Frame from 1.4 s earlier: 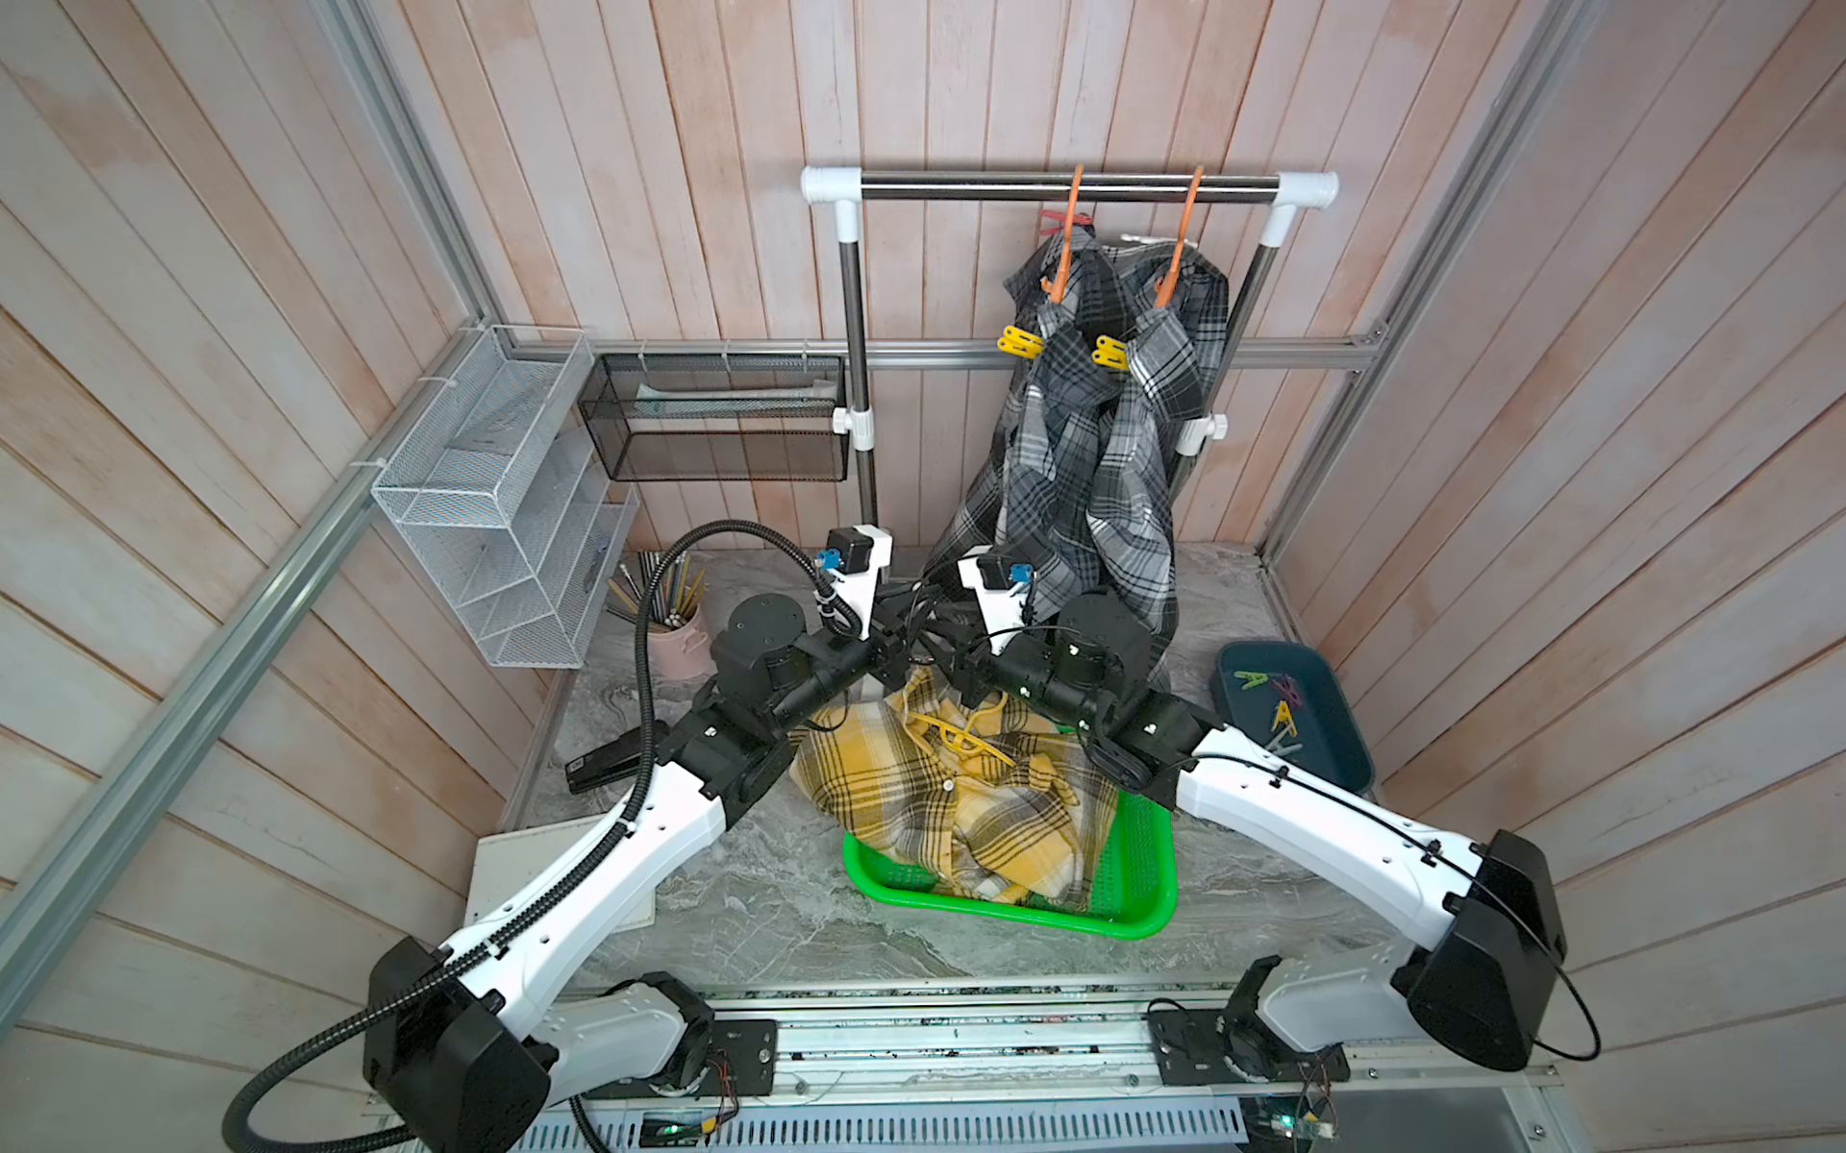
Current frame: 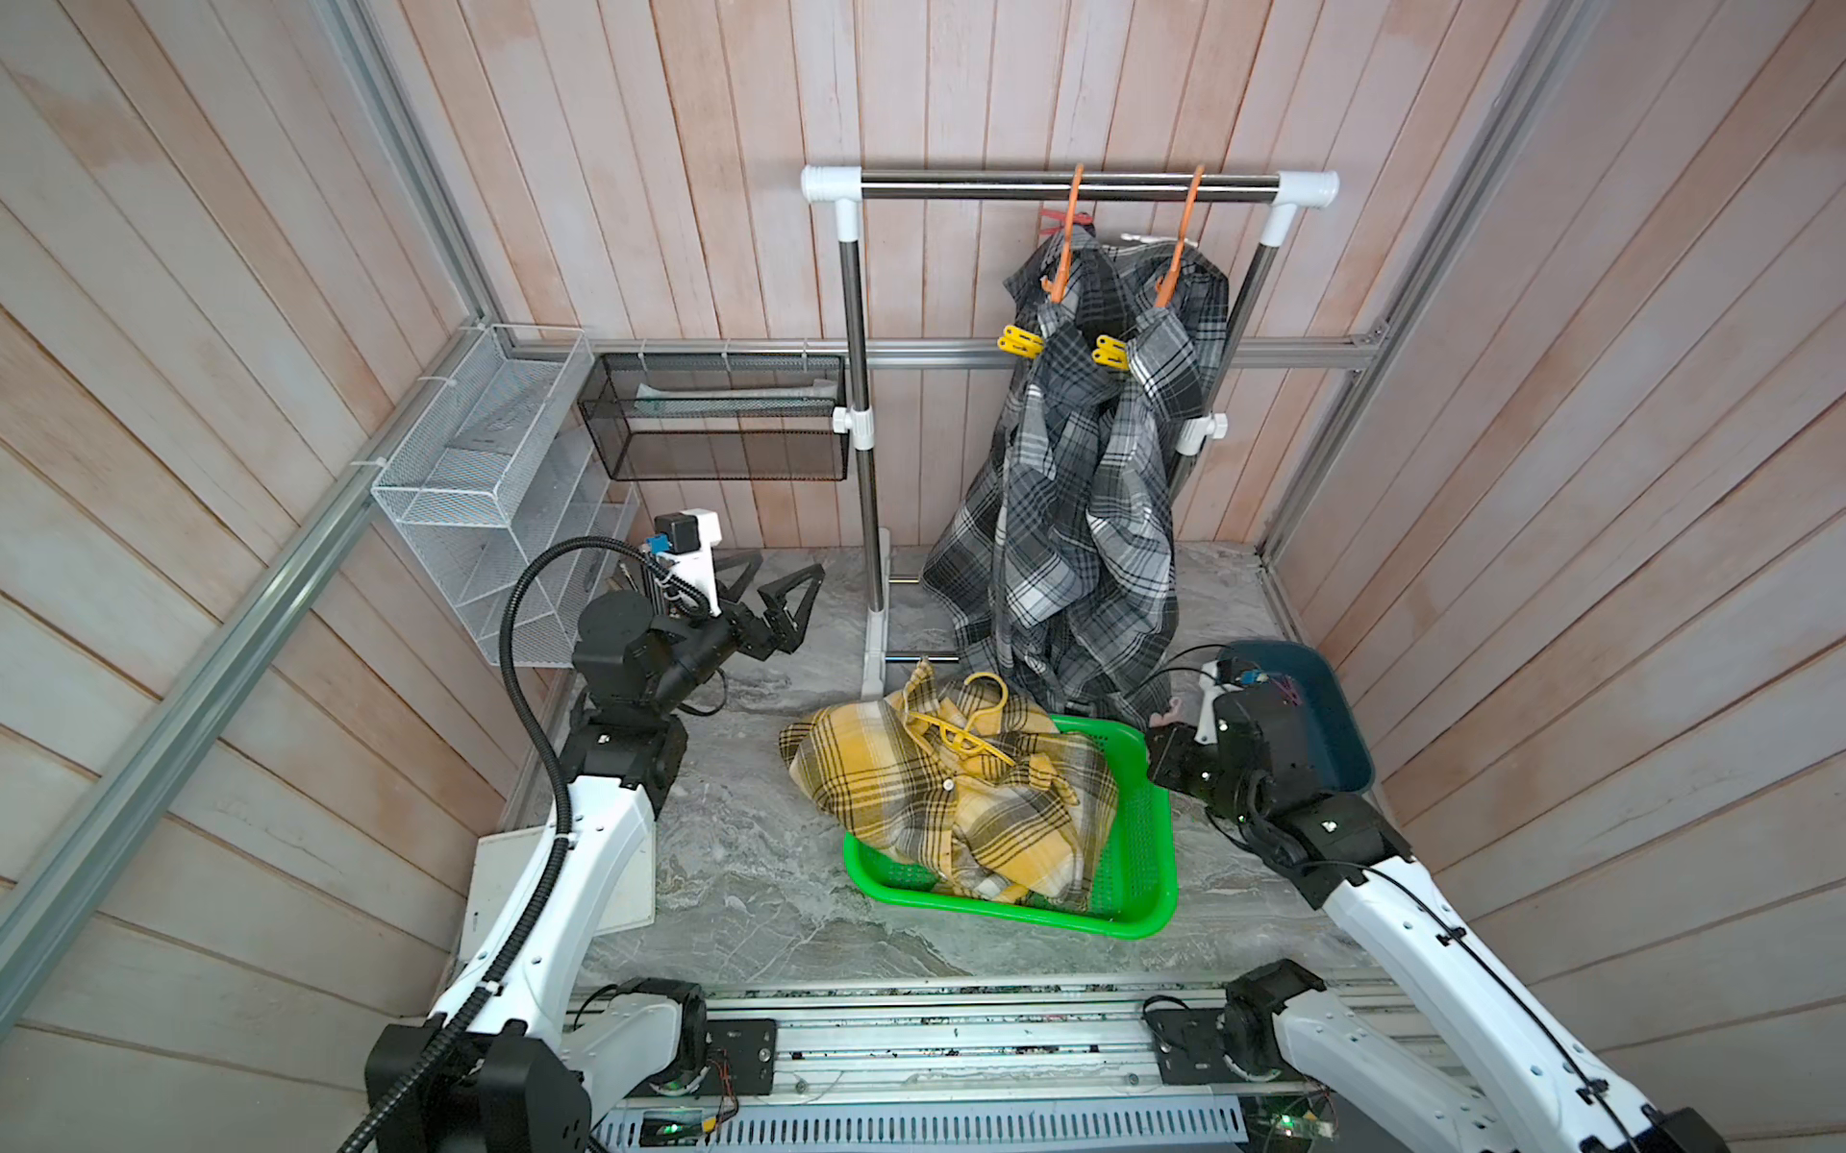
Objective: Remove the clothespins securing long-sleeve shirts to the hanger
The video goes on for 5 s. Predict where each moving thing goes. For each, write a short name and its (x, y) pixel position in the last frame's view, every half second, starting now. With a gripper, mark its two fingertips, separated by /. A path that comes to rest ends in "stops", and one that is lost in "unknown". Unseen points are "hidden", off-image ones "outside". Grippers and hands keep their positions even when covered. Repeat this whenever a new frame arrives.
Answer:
yellow hanger: (955, 738) (955, 738) (955, 738) (955, 738) (955, 738) (955, 738) (953, 736) (950, 733) (949, 726) (956, 702) (977, 668)
robot's left gripper: (762, 556)/(821, 571) (758, 566)/(817, 583) (751, 567)/(814, 587) (752, 569)/(814, 589) (750, 569)/(813, 589) (751, 573)/(813, 593) (751, 574)/(813, 594) (752, 575)/(814, 596) (752, 575)/(814, 596) (752, 576)/(814, 596) (791, 599)/(824, 612)
robot's right gripper: (1149, 735)/(1158, 738) (1279, 714)/(1286, 720) (1275, 695)/(1296, 717) (1200, 623)/(1234, 630) (1030, 729)/(1062, 718) (985, 718)/(1011, 720) (983, 698)/(1005, 704) (967, 690)/(984, 694) (966, 682)/(969, 681) (967, 669)/(969, 668) (1024, 597)/(1026, 595)

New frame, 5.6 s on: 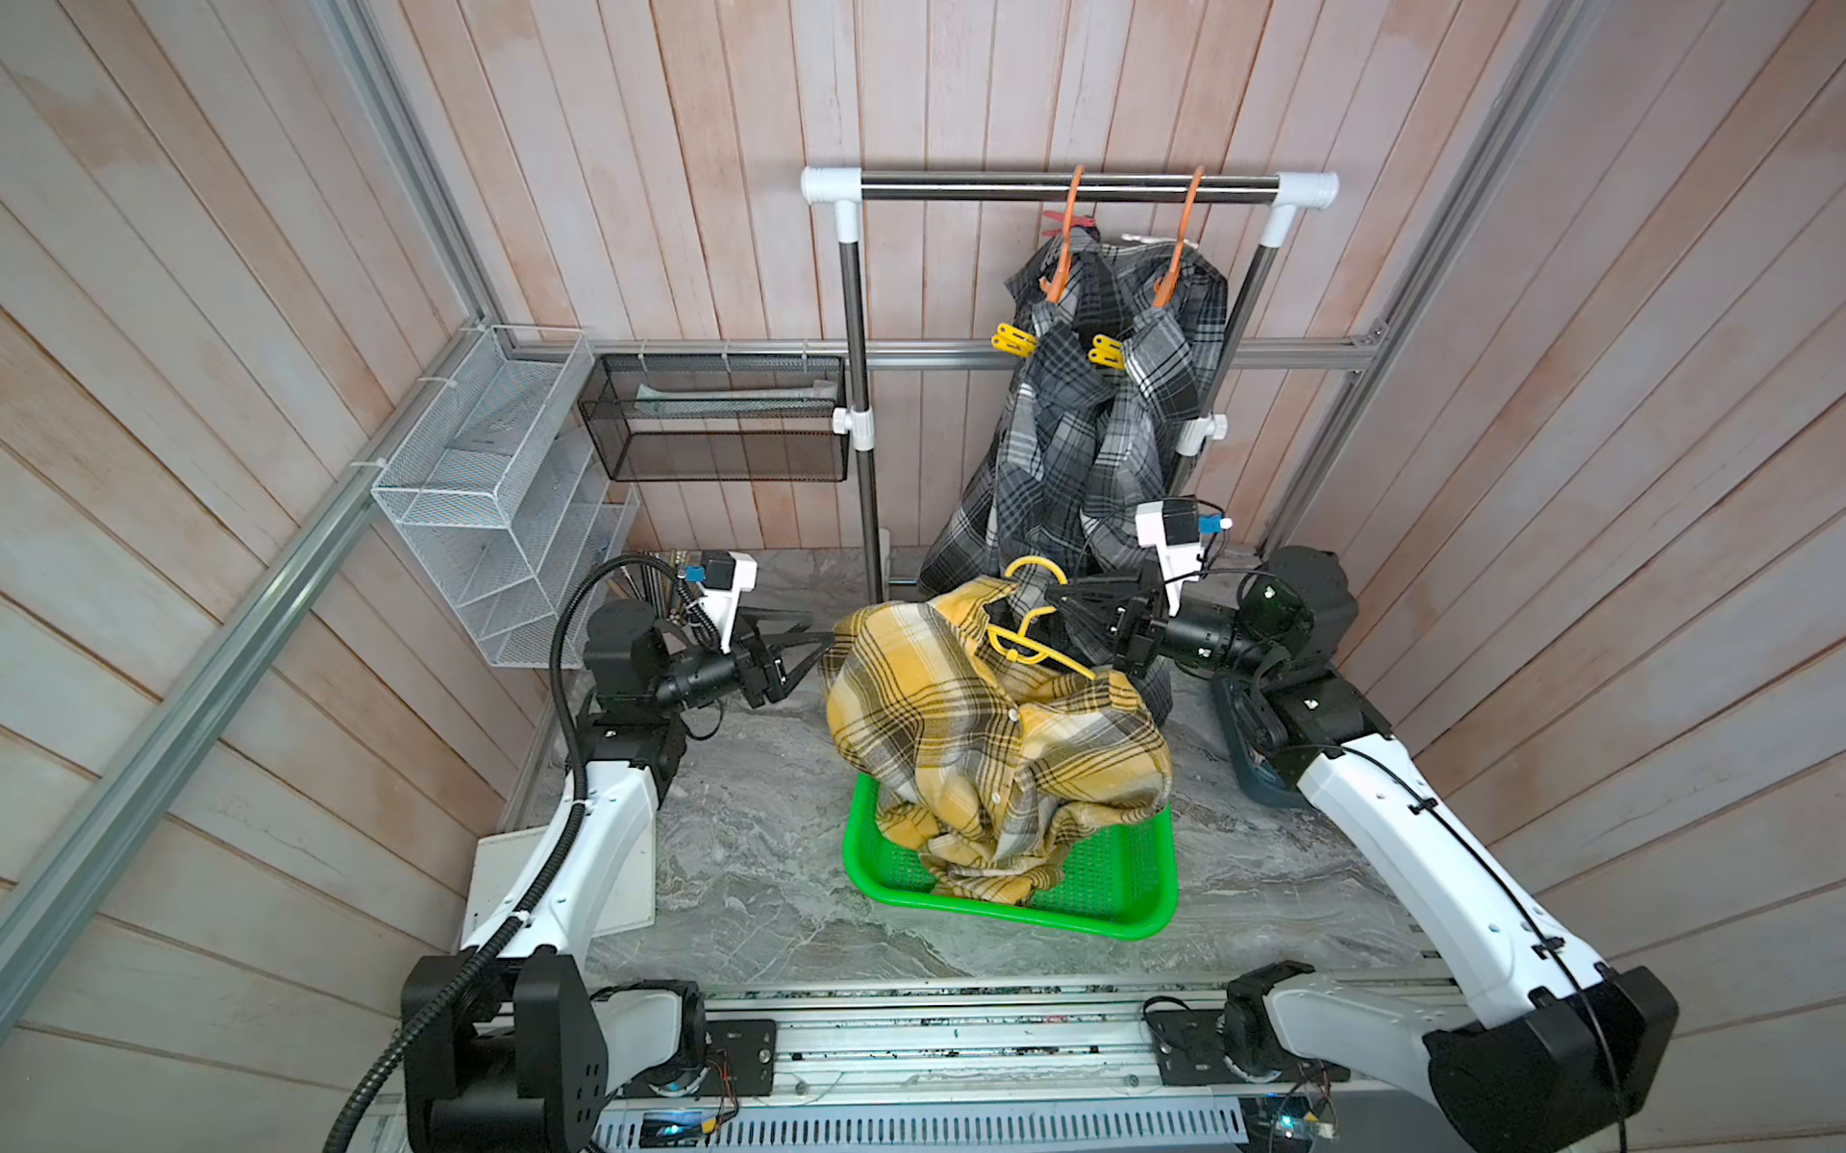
yellow plaid shirt: (989, 735) (1001, 735) (1003, 738) (1001, 738) (998, 738) (998, 732) (995, 729) (978, 721) (979, 722) (1015, 749) (1018, 780)
yellow hanger: (1012, 646) (1021, 643) (1024, 640) (1024, 639) (1024, 637) (1024, 631) (1018, 628) (998, 612) (985, 600) (992, 600) (977, 647)
robot's left gripper: (812, 618)/(832, 638) (845, 645)/(856, 659) (848, 649)/(851, 653) (803, 614)/(819, 626) (803, 623)/(830, 646) (824, 657)/(851, 679) (833, 655)/(833, 655) (770, 651)/(771, 651) (747, 672)/(747, 671) (854, 688)/(854, 688) (932, 749)/(952, 760)
robot's right gripper: (1048, 591)/(1049, 588) (1050, 585)/(1051, 582) (1055, 577)/(1055, 575) (1055, 577)/(1055, 575) (1055, 578)/(1055, 575) (1058, 572)/(1058, 569) (1059, 570)/(1059, 567) (1060, 571)/(1060, 569) (1094, 561)/(1095, 559) (1108, 553)/(1108, 551) (1048, 593)/(1049, 591)

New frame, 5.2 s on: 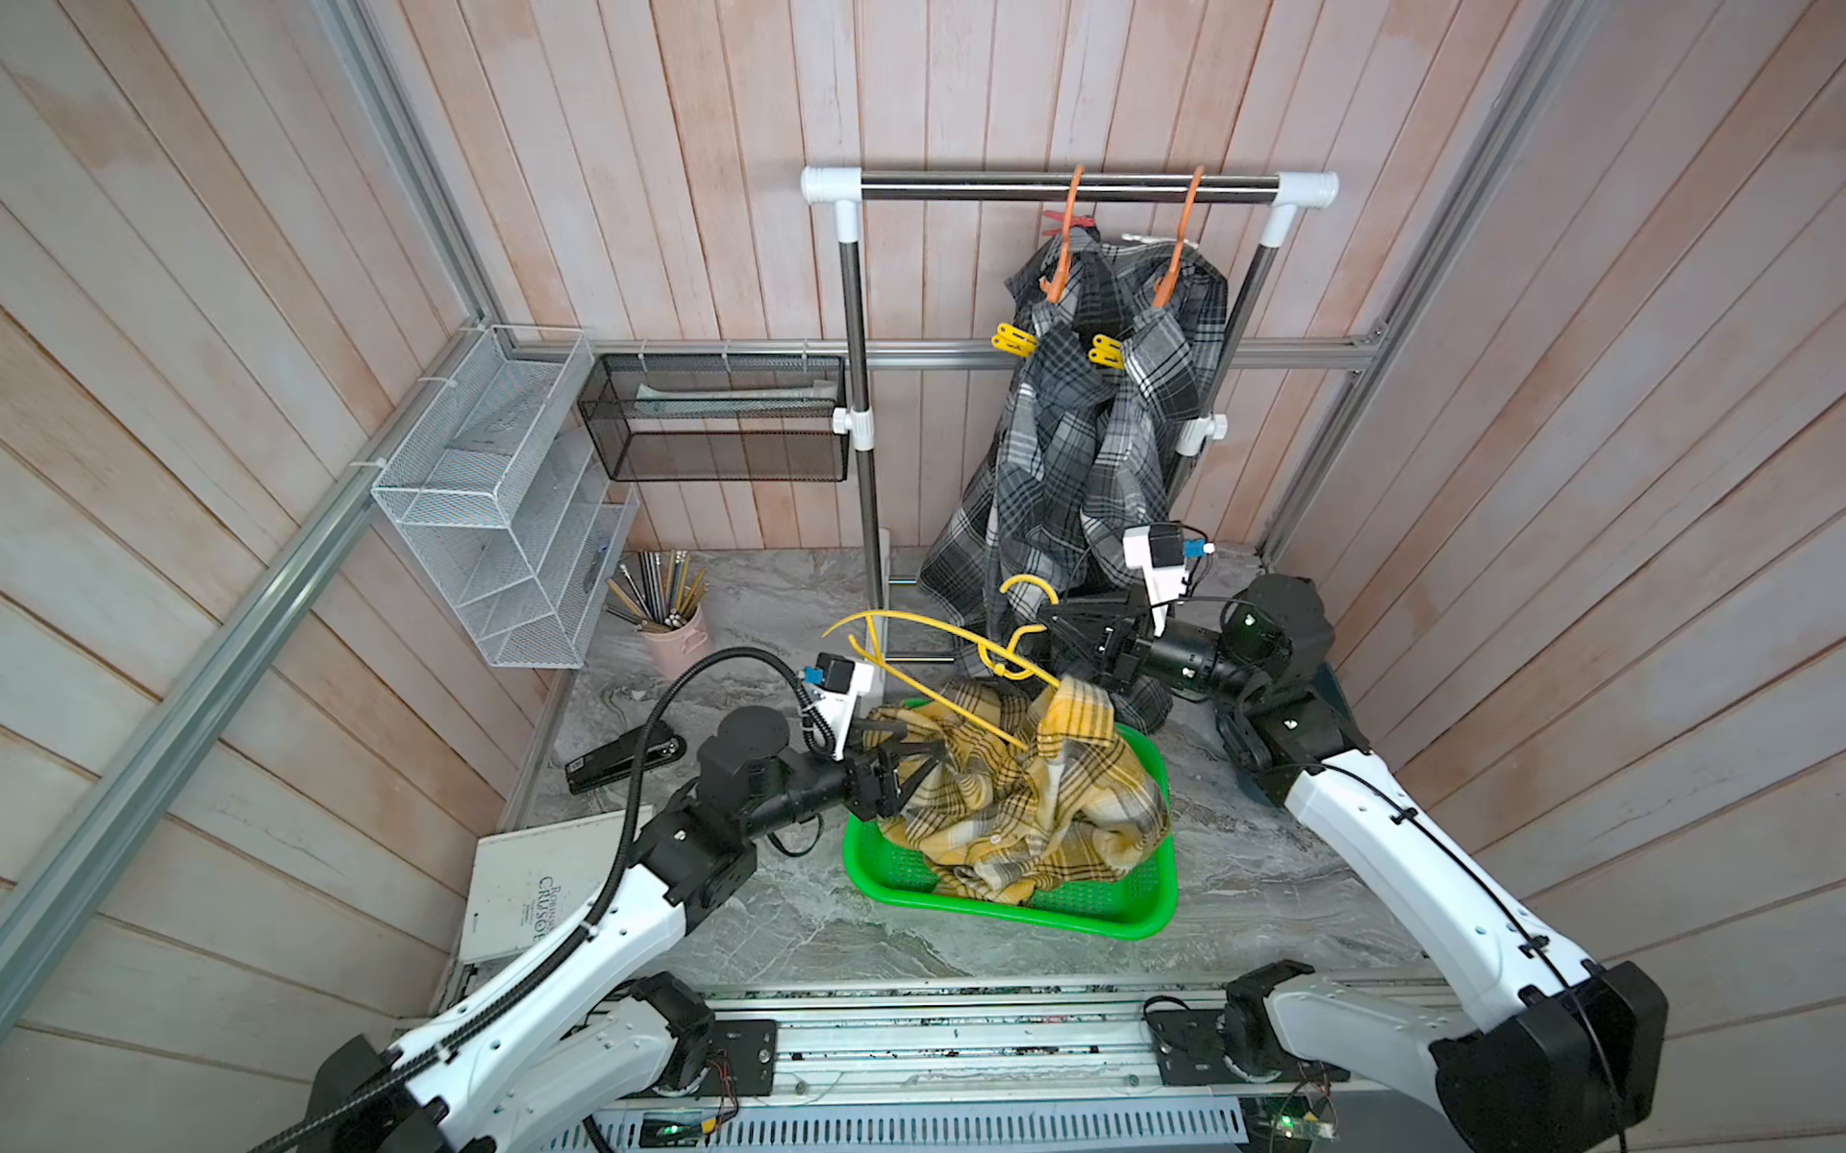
yellow hanger: (972, 663) (983, 698) (968, 697) (949, 709) (914, 669) (885, 646) (857, 624) (845, 612) (875, 573) (918, 522) (955, 481)
robot's left gripper: (907, 730)/(942, 750) (898, 658)/(932, 658) (908, 640)/(934, 626) (928, 613)/(934, 608) (892, 572)/(893, 570) (829, 536)/(828, 534) (817, 535)/(815, 533) (805, 527)/(803, 525) (763, 533)/(745, 508) (666, 563)/(702, 539) (630, 595)/(696, 572)
robot's right gripper: (1040, 610)/(1041, 608) (1018, 621)/(1019, 619) (1000, 621)/(1001, 619) (974, 653)/(975, 650) (982, 677)/(994, 640) (986, 697)/(1001, 658) (966, 677)/(976, 652) (955, 676)/(958, 669) (971, 629)/(976, 624) (1000, 581)/(1009, 578) (988, 537)/(999, 534)

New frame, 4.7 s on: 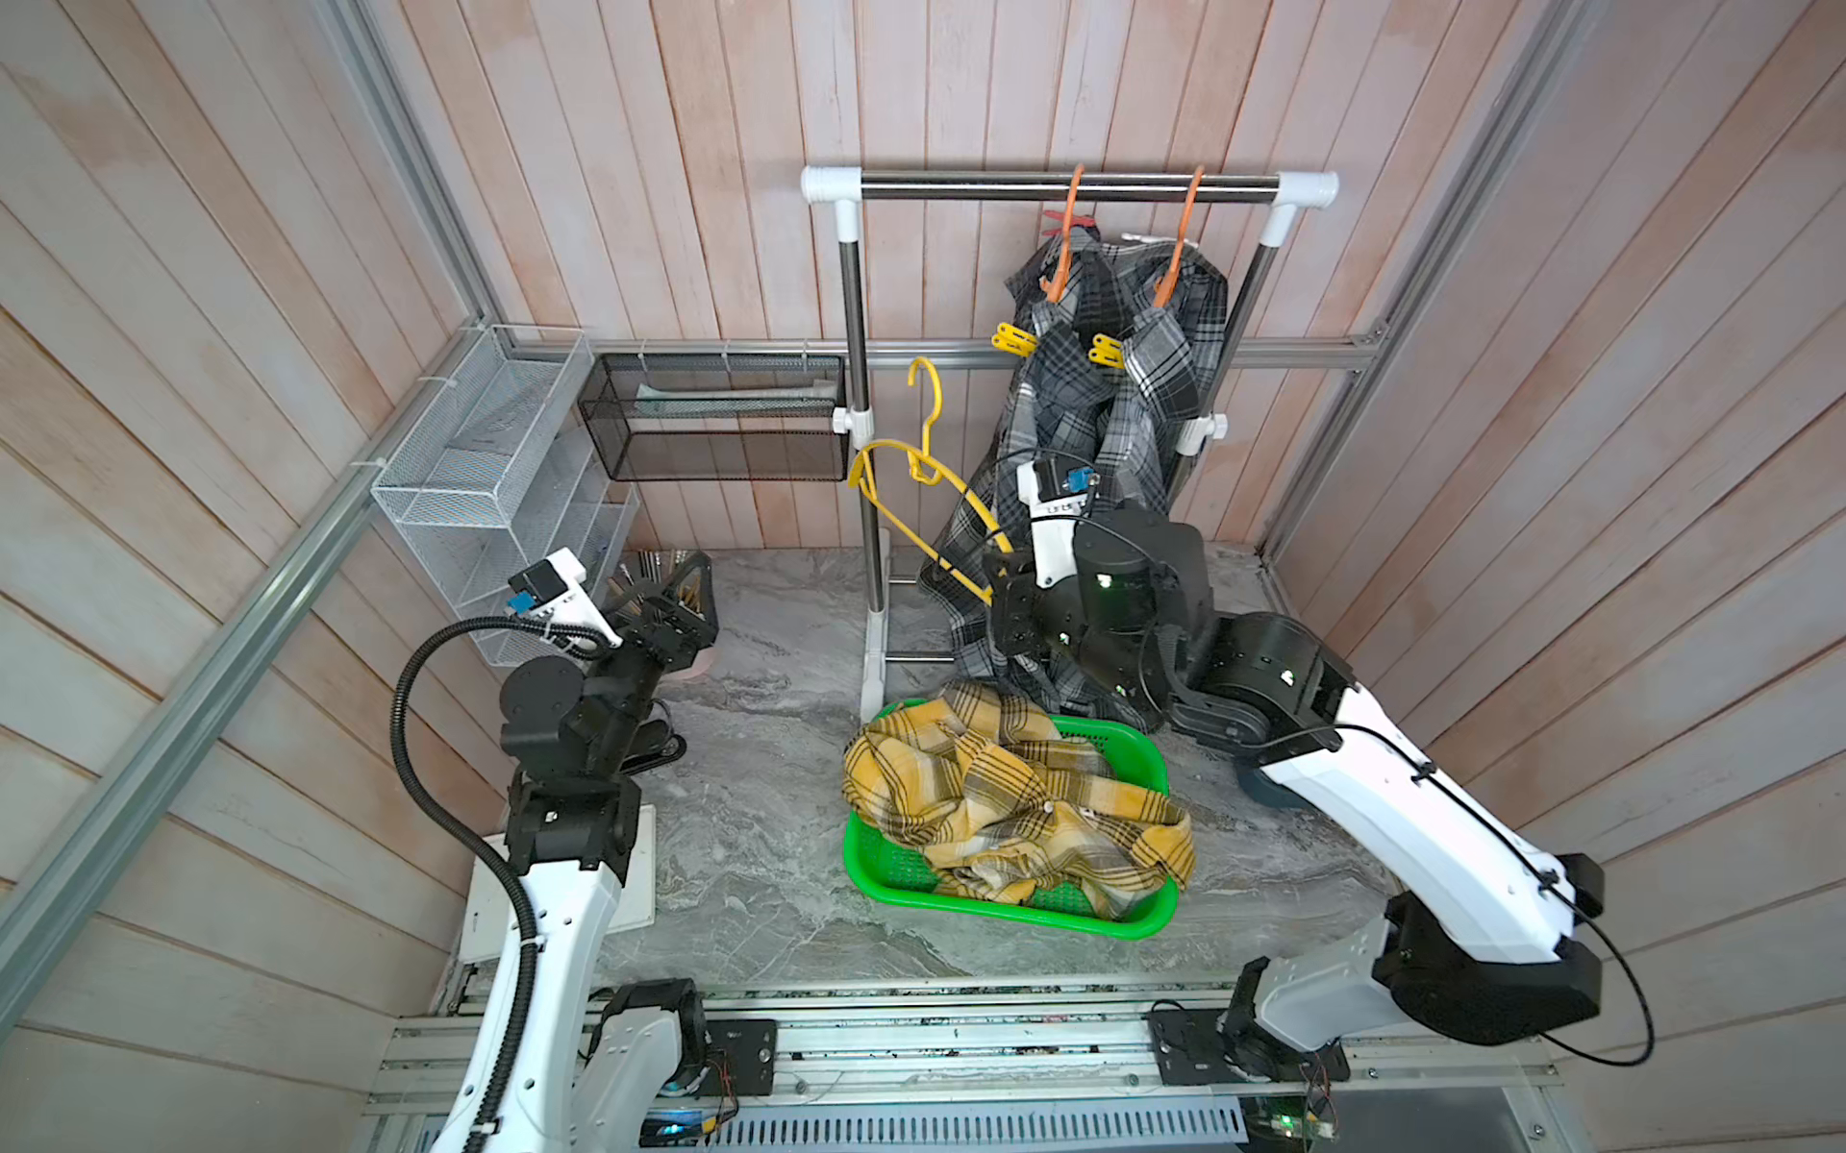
yellow hanger: (934, 502) (970, 467) (984, 409) (978, 323) (968, 288) (956, 294) (949, 308) (942, 323) stops
robot's left gripper: (650, 581)/(703, 557) (623, 600)/(693, 579) (622, 607)/(692, 585) (625, 616)/(695, 592) (633, 620)/(700, 596) (661, 638)/(721, 616) (802, 701)/(849, 695) (923, 797)/(973, 804) (927, 820)/(981, 820) (919, 751)/(976, 760) (834, 674)/(893, 673)
robot's right gripper: (987, 560)/(997, 557) (1009, 513)/(1020, 511) (1009, 482)/(1020, 480) (1001, 407)/(1013, 404) (1006, 364)/(1018, 362) (982, 378)/(992, 376) (927, 477)/(972, 465) (1004, 650)/(1051, 643) (1013, 771)/(1053, 773) (1007, 779)/(1047, 785) (1101, 752)/(1148, 763)

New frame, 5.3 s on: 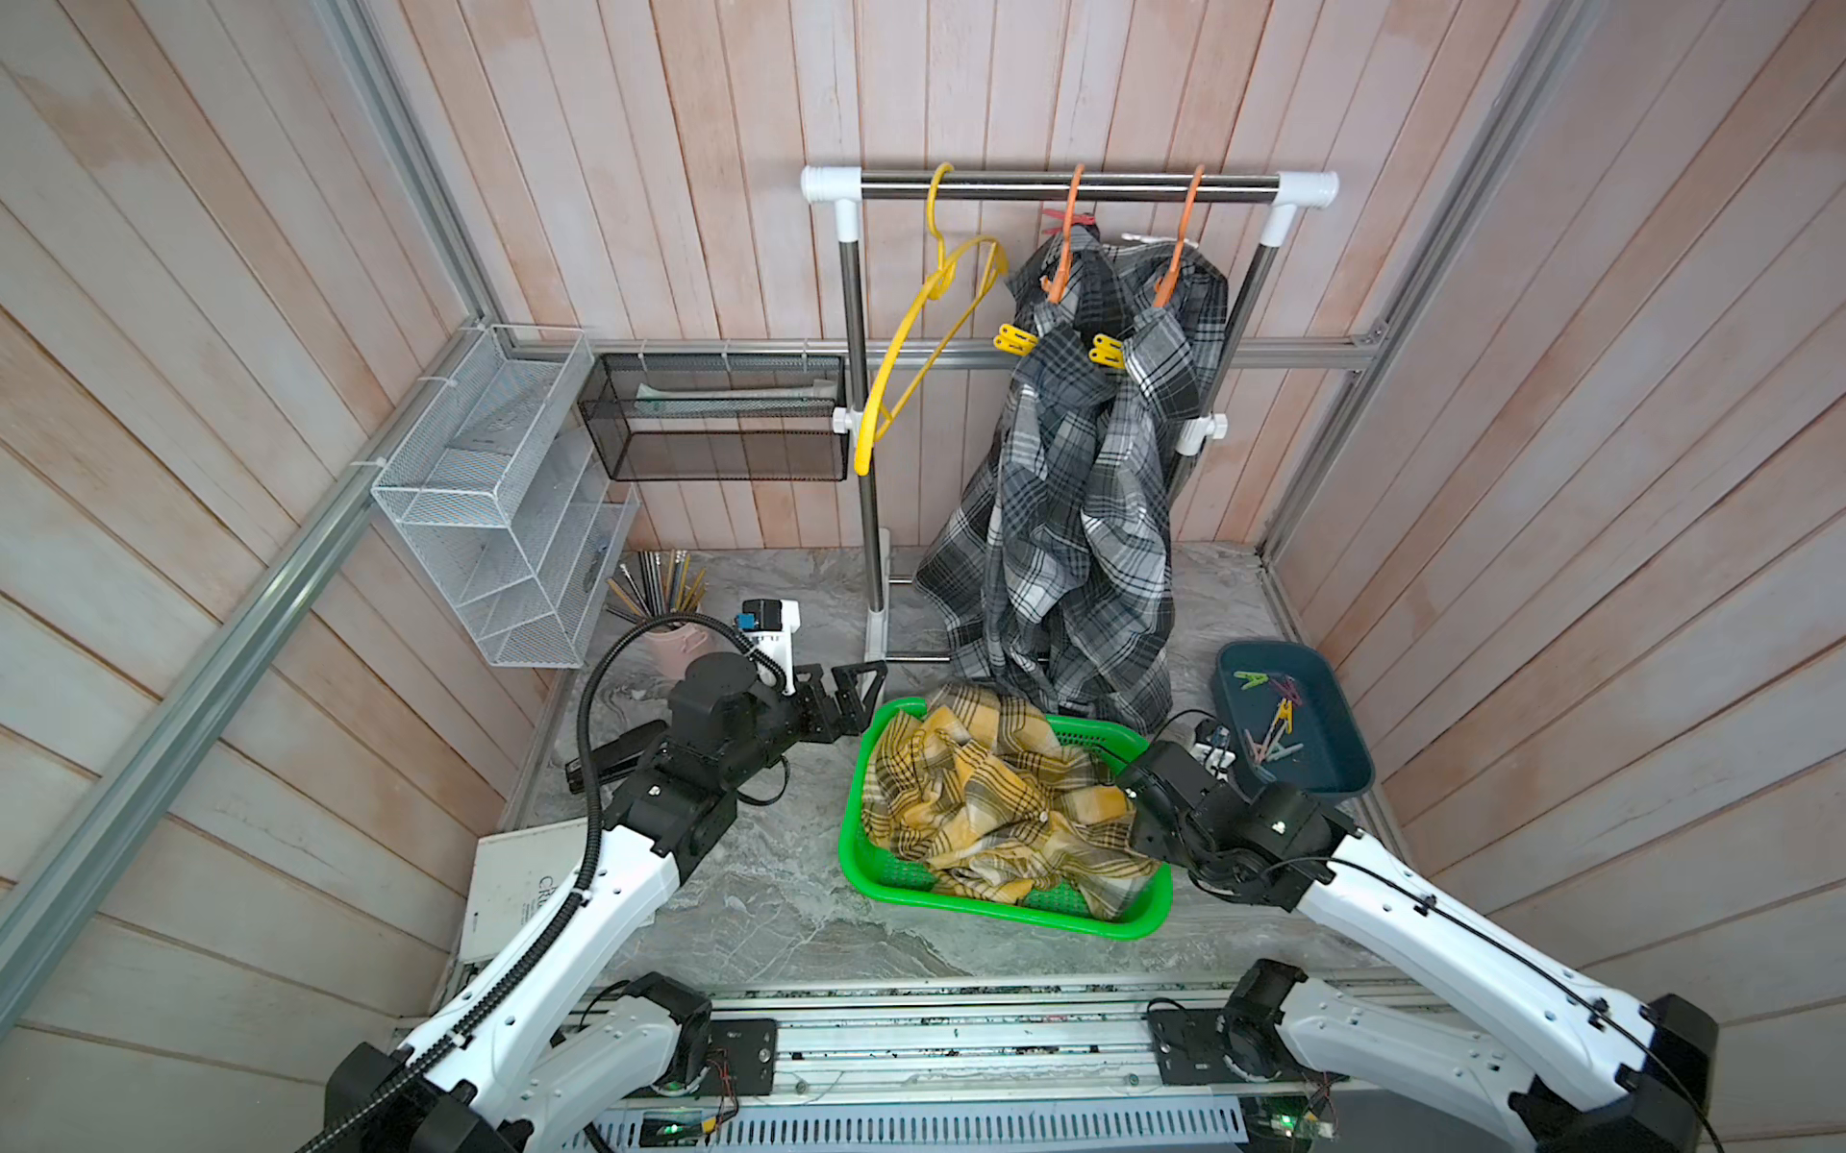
yellow clothespin: (1012, 340) (1012, 340) (1012, 340) (1012, 340) (1012, 340) (1020, 339) (1030, 338) (1038, 328) (1041, 311) (1044, 300) (1048, 294)
red clothespin: (1073, 219) (1073, 219) (1073, 219) (1073, 219) (1073, 219) (1062, 219) (1047, 219) (1038, 213) (1038, 205) hidden hidden
robot's left gripper: (822, 669)/(883, 668) (821, 669)/(881, 668) (807, 663)/(868, 661) (787, 649)/(848, 644) (769, 636)/(827, 629) stops
robot's right gripper: (1147, 814)/(1196, 830) (1139, 814)/(1140, 814) (1046, 808)/(1055, 810) (1038, 625)/(1085, 633) (994, 481)/(1062, 481) (992, 410)/(1061, 413) (1042, 409)/(1061, 410) (1043, 383)/(1055, 383) (1045, 384)/(1057, 383) (1065, 343)/(1079, 342) (1063, 340)/(1077, 339)

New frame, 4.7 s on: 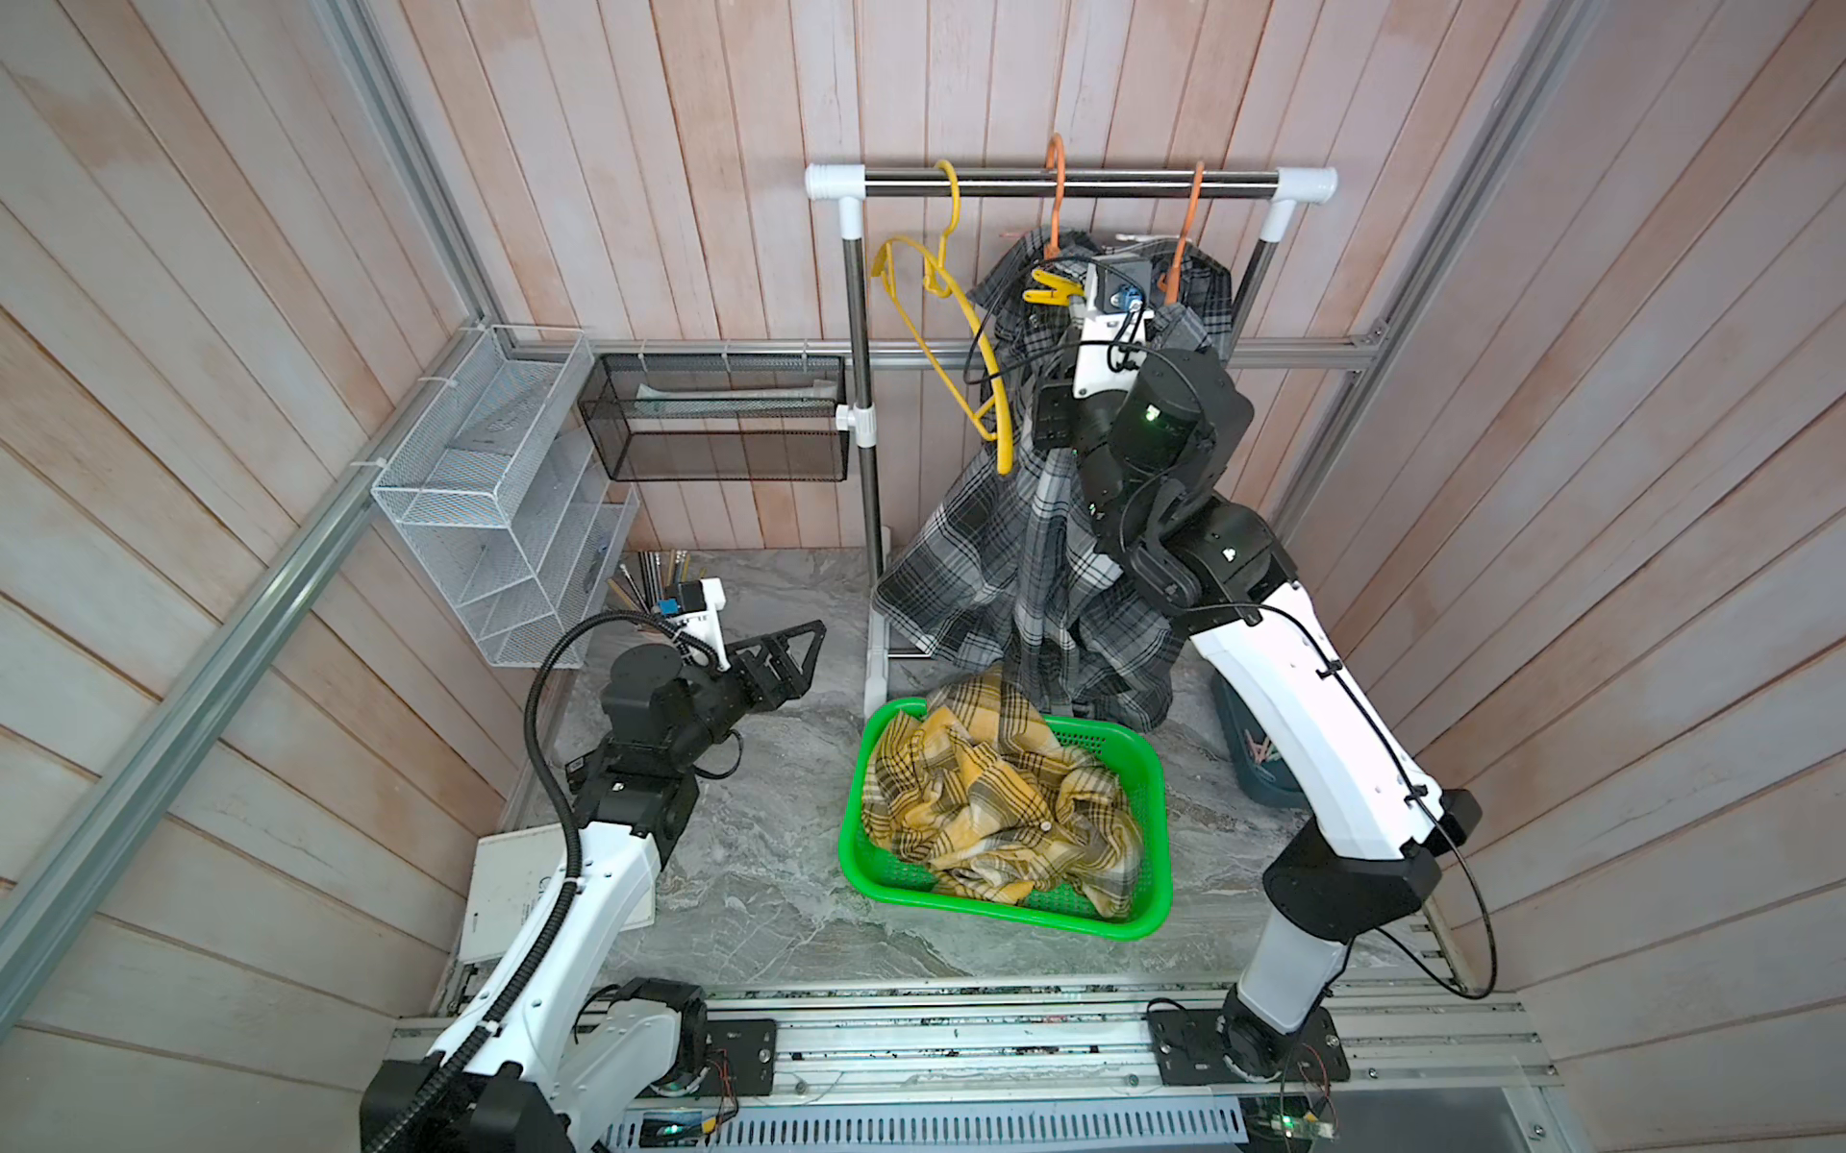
gray plaid shirt: (1015, 464) (1018, 469) (1018, 465) (1016, 459) (1017, 452) (1024, 460) (1028, 514) (1015, 594) (984, 626) (948, 608) (923, 548)
orange hanger: (1050, 265) (1050, 270) (1048, 266) (1049, 256) (1052, 232) (1054, 239) (1051, 325) (1018, 458) (941, 527) (861, 517) (845, 427)
yellow clothespin: (1050, 288) (1048, 298) (1049, 288) (1055, 274) (1059, 250) (1064, 259) (1064, 353) (1030, 474) (959, 532) (891, 521) (891, 435)
red clothespin: hidden hidden hidden hidden hidden hidden (1001, 329) (968, 419) (877, 499) (774, 503) (733, 406)
robot's left gripper: (772, 638)/(821, 627) (774, 643)/(823, 631) (777, 642)/(823, 629) (780, 642)/(826, 630) (782, 641)/(827, 628) (783, 641)/(827, 628) (785, 642)/(828, 629) (777, 642)/(821, 628) (731, 666)/(772, 640) (729, 668)/(767, 642) (743, 610)/(780, 596)
robot's right gripper: (1070, 332)/(1084, 330) (1065, 342)/(1078, 341) (1065, 338)/(1078, 336) (1074, 306)/(1088, 304) (1076, 285)/(1091, 283) (1081, 295)/(1096, 292) (1092, 383)/(1106, 380) (1070, 503)/(1082, 500) (990, 588)/(1000, 583) (941, 535)/(951, 528) (938, 446)/(947, 436)

